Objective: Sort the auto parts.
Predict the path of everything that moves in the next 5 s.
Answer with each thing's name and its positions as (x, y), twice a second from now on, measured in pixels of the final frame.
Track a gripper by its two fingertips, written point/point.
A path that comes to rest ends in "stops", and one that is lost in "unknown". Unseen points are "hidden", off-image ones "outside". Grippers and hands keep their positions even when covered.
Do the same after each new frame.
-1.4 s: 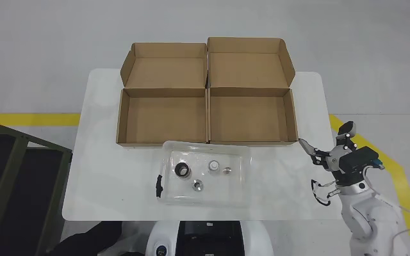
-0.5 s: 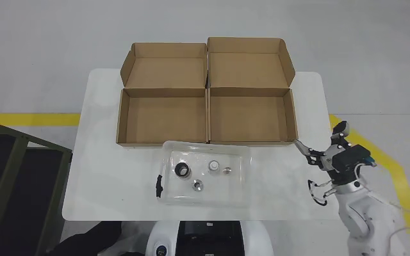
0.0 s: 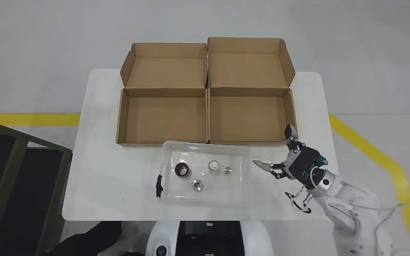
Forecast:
white plastic dropper bottle: (214, 166) (214, 166) (214, 166) (214, 166) (214, 166) (214, 167) (213, 164) (212, 147) (234, 131) (246, 120) (243, 115)
robot's right gripper: (253, 163)/(283, 126) (222, 189)/(236, 143) (208, 197)/(217, 151) (206, 192)/(214, 151) (208, 177)/(212, 155) (208, 171)/(211, 159) (205, 173)/(207, 158) (207, 154)/(213, 136) (237, 132)/(243, 111) (247, 129)/(253, 108) (239, 120)/(247, 105)

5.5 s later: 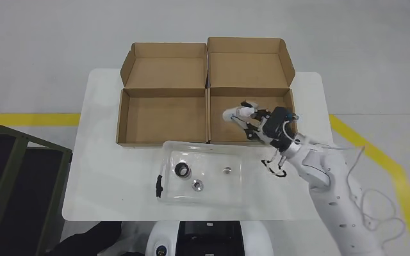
white plastic dropper bottle: (238, 114) (230, 117) (225, 118) stops
robot's right gripper: (232, 116)/(240, 105) (223, 119)/(230, 109) (218, 121)/(225, 112) (216, 124)/(227, 109) (214, 128)/(239, 95) (215, 163)/(235, 120) (219, 191)/(228, 147) (220, 193)/(228, 151) (221, 191)/(228, 152) (222, 189)/(227, 156) (223, 181)/(227, 160)

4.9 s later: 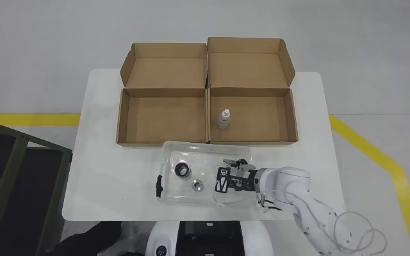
small yellowish part with metal top: hidden hidden hidden (211, 159) (208, 148) (213, 130) (216, 125) (216, 126) (228, 121) (246, 122) (245, 124)
robot's right gripper: (224, 183)/(227, 159) (224, 180)/(227, 162) (221, 171)/(221, 166) (212, 169)/(213, 163) (206, 151)/(209, 144) (214, 131)/(218, 124) (218, 124)/(223, 116) (215, 132)/(219, 125) (228, 123)/(231, 117) (241, 121)/(244, 117) (238, 127)/(241, 122)

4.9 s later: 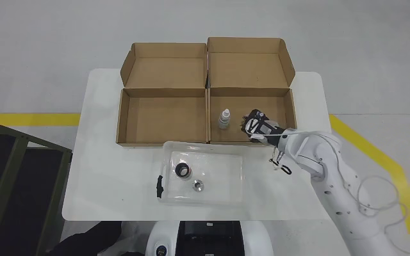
robot's right gripper: (240, 125)/(243, 121) (236, 125)/(238, 121) (236, 125)/(239, 121) (231, 129)/(241, 112) (229, 136)/(247, 105) (223, 163)/(241, 121) (211, 183)/(227, 140) (203, 192)/(215, 149) (201, 192)/(211, 149) (200, 193)/(211, 150) (199, 195)/(208, 154)

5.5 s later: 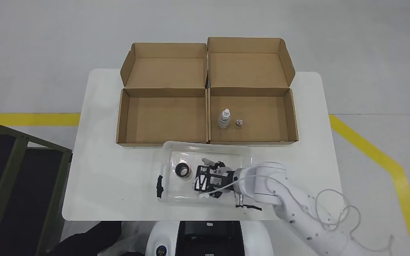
silver metal cylindrical bushing: (198, 186) hidden hidden hidden (202, 158) (207, 138) (214, 130) (222, 122) (217, 123) (195, 136) (192, 129)
robot's right gripper: (200, 197)/(206, 160) (196, 194)/(199, 169) (194, 189)/(195, 178) (196, 185)/(197, 173) (194, 167)/(198, 154) (195, 138)/(201, 124) (202, 134)/(209, 118) (218, 122)/(227, 105) (212, 123)/(219, 108) (187, 141)/(193, 128) (186, 132)/(192, 121)

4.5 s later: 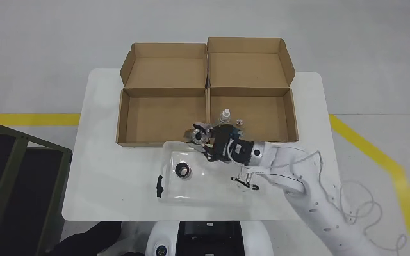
silver metal cylindrical bushing: (195, 136) (192, 129) (190, 124) hidden (192, 129) stops
robot's right gripper: (187, 141)/(193, 128) (186, 132)/(192, 121) (184, 125)/(189, 115) (183, 127)/(188, 118) (185, 130)/(190, 121) (184, 132)/(191, 120) (177, 130)/(185, 115) (171, 161)/(176, 139) (175, 180)/(179, 157) (179, 185)/(183, 156) (179, 187)/(183, 155)

